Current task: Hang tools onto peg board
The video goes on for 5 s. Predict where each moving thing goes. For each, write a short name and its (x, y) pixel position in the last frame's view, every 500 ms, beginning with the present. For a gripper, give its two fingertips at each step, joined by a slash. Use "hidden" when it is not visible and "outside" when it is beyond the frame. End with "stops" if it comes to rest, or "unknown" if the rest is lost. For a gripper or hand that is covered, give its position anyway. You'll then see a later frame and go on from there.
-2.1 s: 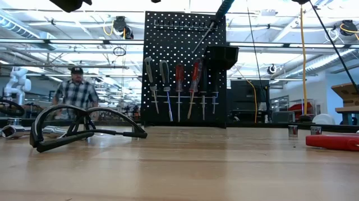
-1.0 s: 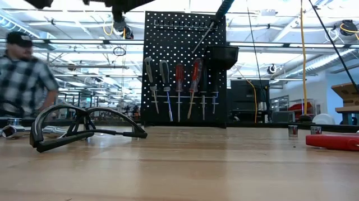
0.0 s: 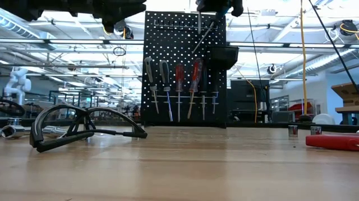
blue-handled screwdriver: (200, 4) (204, 8) (203, 10) (203, 11) (202, 12) (201, 13) (201, 13) (200, 14) stops
robot's right gripper: (199, 9)/(199, 9) (203, 14)/(203, 14) (202, 17)/(202, 18) (204, 18)/(204, 18) (201, 21)/(202, 22) (201, 23)/(201, 23) stops

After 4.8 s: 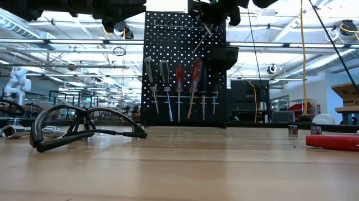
blue-handled screwdriver: (199, 15) (199, 17) (199, 16) (199, 15) (198, 15) (198, 15) (197, 15) (193, 22) (189, 36) (192, 75) (192, 75)
robot's left gripper: (146, 8)/(146, 1) (146, 9)/(146, 3) (146, 9)/(146, 3) (146, 11)/(146, 5) (146, 14)/(146, 8) (145, 16)/(146, 10) (145, 16)/(146, 11) (145, 19)/(146, 14) (145, 20)/(146, 15) (145, 20)/(146, 16) (145, 26)/(146, 22)
robot's right gripper: (200, 25)/(203, 26) (200, 24)/(204, 24) (200, 24)/(204, 24) (201, 24)/(204, 25) (199, 28)/(203, 28) (200, 26)/(203, 27) (199, 26)/(203, 27) (198, 32)/(207, 32) (200, 35)/(210, 33) (201, 34)/(212, 32) (204, 19)/(214, 16)

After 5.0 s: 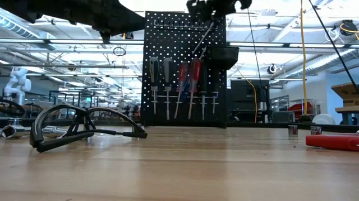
robot's right gripper: (204, 19)/(214, 16) (216, 16)/(225, 21) (202, 38)/(211, 43) (202, 43)/(211, 47) (201, 44)/(209, 49) (202, 48)/(208, 51) (202, 48)/(208, 51) (203, 51)/(205, 52) (204, 46)/(204, 46) (204, 34)/(204, 34) (203, 39)/(206, 41)

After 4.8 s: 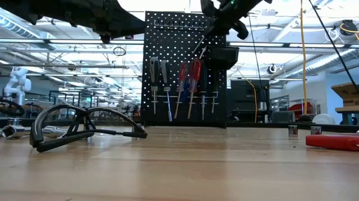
blue-handled screwdriver: (192, 75) (192, 75) (192, 75) (192, 72) (195, 60) (194, 43) (185, 18) (178, 6) (174, 9) (175, 9) (171, 11)
robot's left gripper: (145, 30)/(146, 26) (145, 30)/(146, 26) (145, 30)/(146, 26) (145, 33)/(146, 29) (144, 34)/(146, 30) (145, 31)/(146, 27) (145, 6)/(146, 1) outside outside outside outside
robot's right gripper: (205, 35)/(205, 36) (198, 44)/(206, 47) (199, 51)/(205, 52) (200, 49)/(200, 49) (201, 36)/(201, 36) (203, 12)/(203, 12) outside outside outside outside outside

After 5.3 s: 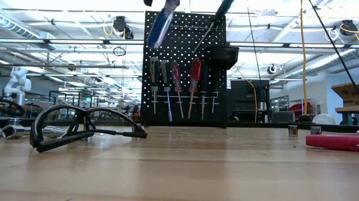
blue-handled screwdriver: (169, 11) (168, 11) (144, 3) (147, 20) (150, 30) (146, 23) hidden hidden hidden hidden (199, 1)
robot's left gripper: outside outside outside (178, 25)/(178, 24) (186, 36)/(187, 34) (187, 33)/(187, 30) (182, 39)/(183, 25) outside outside outside outside
robot's right gripper: outside outside outside (194, 29)/(191, 13) (185, 34)/(182, 22) (184, 32)/(183, 31) (204, 56)/(204, 55) (228, 27)/(227, 28) outside outside outside

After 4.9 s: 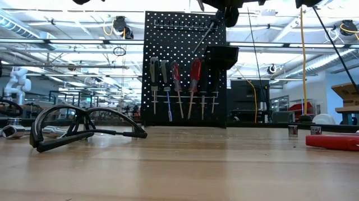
blue-handled screwdriver: (199, 1) (200, 1) (193, 1) (181, 1) (182, 1) (180, 1) (188, 1) (194, 2) (193, 3) (176, 2) (162, 1)
robot's left gripper: outside outside outside outside outside outside outside (137, 7)/outside (135, 19)/(137, 5) (149, 10)/outside (165, 1)/outside
robot's right gripper: outside outside outside outside outside/(176, 1) outside outside (192, 7)/(193, 7) (195, 15)/(195, 16) outside outside

